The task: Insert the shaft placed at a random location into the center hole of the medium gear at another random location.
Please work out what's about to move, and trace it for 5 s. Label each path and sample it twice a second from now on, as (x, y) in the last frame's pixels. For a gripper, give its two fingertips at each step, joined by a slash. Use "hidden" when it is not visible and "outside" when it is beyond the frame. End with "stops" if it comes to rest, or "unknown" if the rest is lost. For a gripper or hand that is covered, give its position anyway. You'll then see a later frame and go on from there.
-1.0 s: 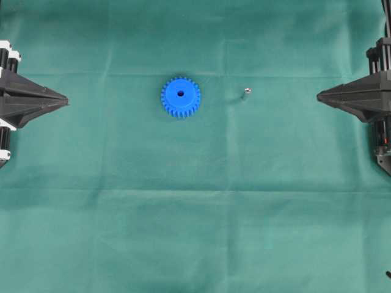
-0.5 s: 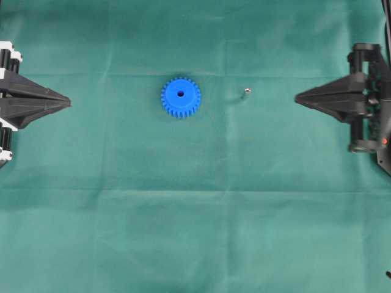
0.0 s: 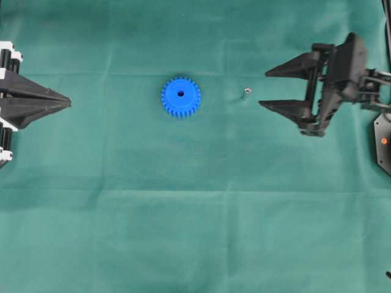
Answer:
small metal shaft: (246, 93) (246, 93) (246, 93) (246, 93) (244, 87) (245, 84) (220, 82) (195, 81) (179, 83) stops
right gripper: (265, 74)/(258, 103) (253, 78)/(246, 104) (246, 79)/(240, 101) (244, 86)/(241, 92) (243, 79)/(241, 86) (244, 75)/(242, 82) (219, 73)/(216, 80) (192, 73)/(190, 80) (175, 75)/(174, 82) stops

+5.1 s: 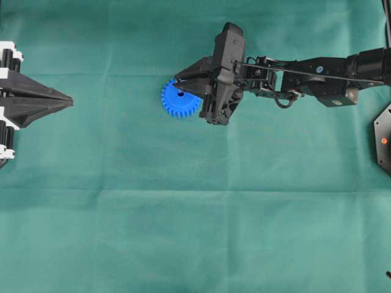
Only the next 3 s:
small metal shaft: (178, 85) (179, 91) (180, 94) stops
right gripper: (175, 77)/(173, 84) (177, 83)/(175, 91) (177, 87)/(175, 95) (178, 85)/(174, 98) (178, 82)/(174, 101) (183, 75)/(177, 99) (189, 67)/(182, 95)

